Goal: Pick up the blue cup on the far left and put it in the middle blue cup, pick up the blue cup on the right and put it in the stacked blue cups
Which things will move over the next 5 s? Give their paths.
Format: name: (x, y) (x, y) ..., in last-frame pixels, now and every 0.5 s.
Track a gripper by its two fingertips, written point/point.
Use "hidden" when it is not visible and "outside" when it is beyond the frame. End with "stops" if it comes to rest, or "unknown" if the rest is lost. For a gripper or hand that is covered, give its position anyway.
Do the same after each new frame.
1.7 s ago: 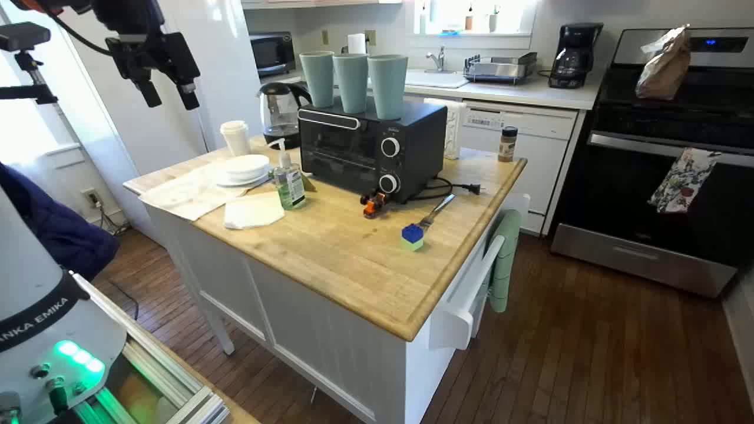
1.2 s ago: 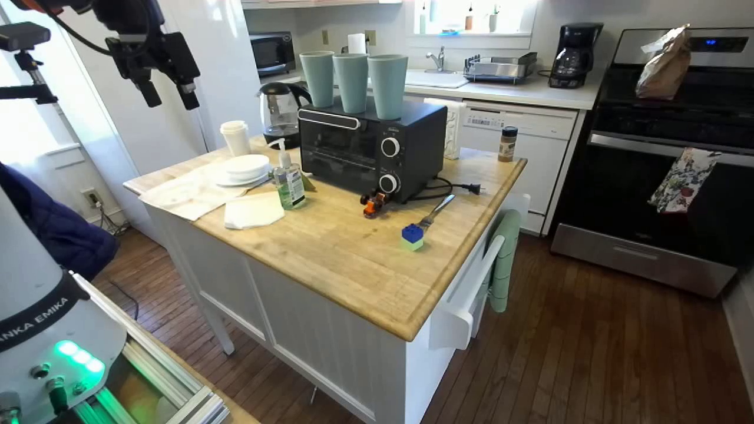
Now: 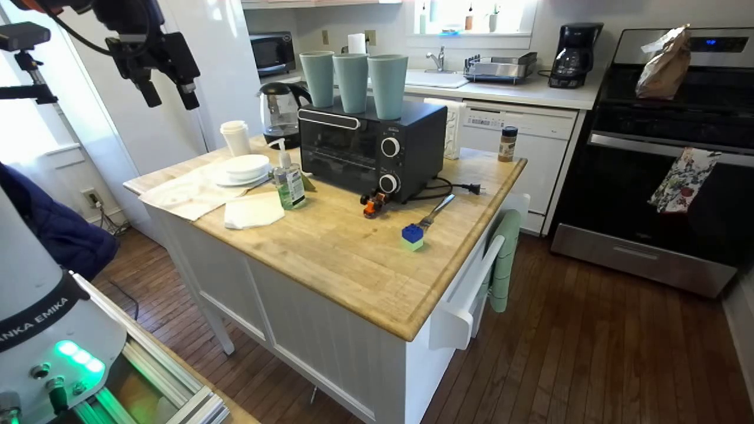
gripper: (194, 107)/(160, 105) (194, 107)/(160, 105) (198, 106)/(169, 102) (227, 96)/(215, 90) (251, 83)/(242, 77) (269, 75)/(259, 70) (271, 75)/(261, 69) (285, 68)/(274, 57) (293, 69)/(283, 56) (302, 61)/(293, 46) (304, 63)/(299, 46)

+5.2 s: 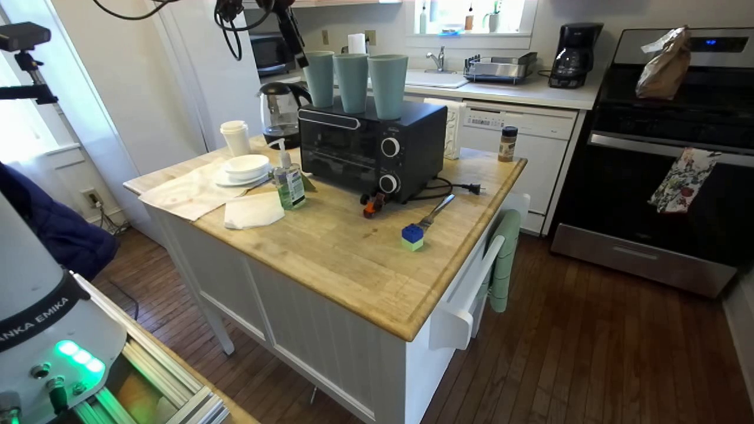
blue cup: (318, 79) (318, 79) (318, 79) (318, 79) (318, 79) (317, 77) (314, 69) (310, 54) (306, 39) stops
gripper: (305, 64)/(301, 47) (308, 66)/(307, 47) (311, 69)/(311, 50) (312, 73)/(314, 55) (313, 76)/(315, 63) (314, 72)/(315, 69) (315, 71)/(315, 70) (314, 59)/(314, 58) (306, 36)/(306, 35) (304, 27)/(304, 26) (305, 27)/(305, 26)

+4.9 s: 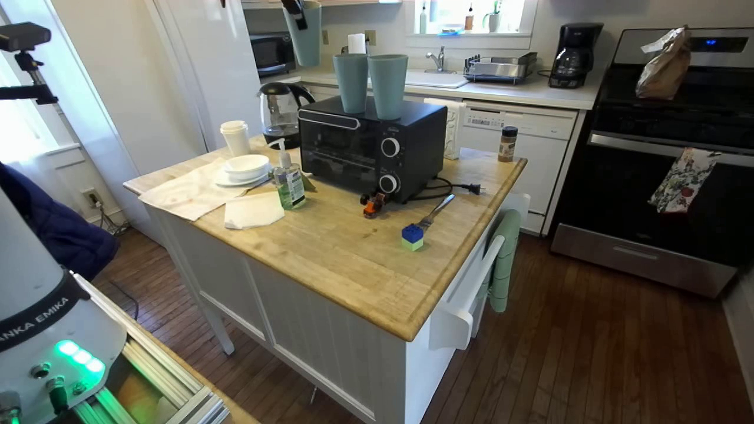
blue cup: (305, 37) (308, 25) (311, 18) (315, 10) (332, 8) (337, 14) (340, 20) (341, 25) (340, 30) (343, 37) (349, 50)
gripper: (304, 27)/(305, 26) (308, 15)/(308, 15) outside outside outside outside outside (348, 6)/(348, 6) (349, 15)/(348, 14) (352, 21)/(351, 20) (360, 28)/(355, 26)

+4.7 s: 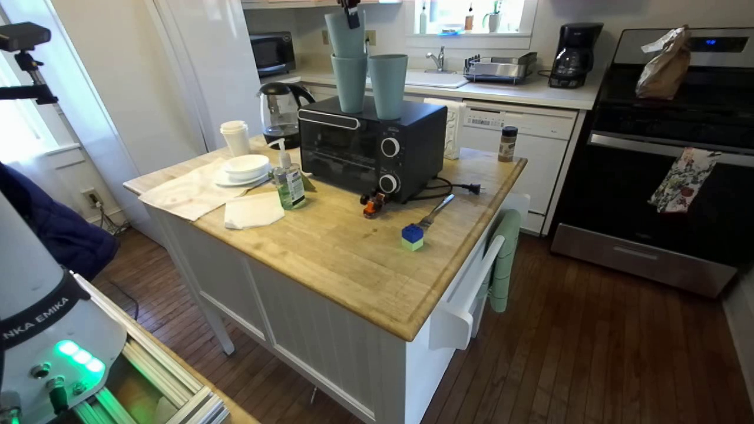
blue cup: (346, 41) (350, 58) (355, 75) stops
blue cup: (388, 86) (388, 86) (388, 86) (388, 86) (388, 86) (388, 86) (388, 86) (387, 86) (387, 86) (390, 85) (396, 65)
gripper: (356, 26)/(355, 25) (362, 23)/(353, 20) (365, 11)/(351, 5) (376, 5)/outside outside (399, 20)/(395, 13) (398, 56)/(398, 48) (381, 72)/(385, 62) (382, 78)/(384, 73) (389, 72)/(389, 72) (396, 56)/(396, 56)

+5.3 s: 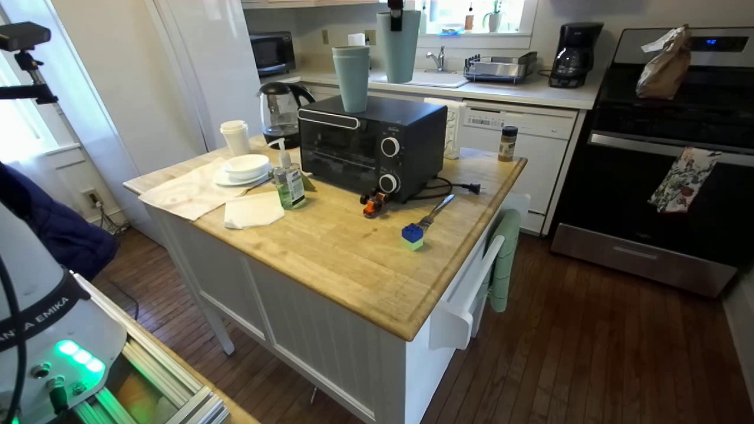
blue cup: (398, 46) (383, 11) (359, 4) (344, 10) (346, 20) (349, 26) (352, 34) (351, 39) (350, 46) (351, 62) (351, 69)
gripper: (398, 31)/(398, 31) outside outside outside outside (352, 8)/(352, 8) (355, 19)/(355, 18) (354, 25)/(354, 25) (351, 29)/(351, 29) (354, 31)/(353, 26) (362, 12)/(353, 0)

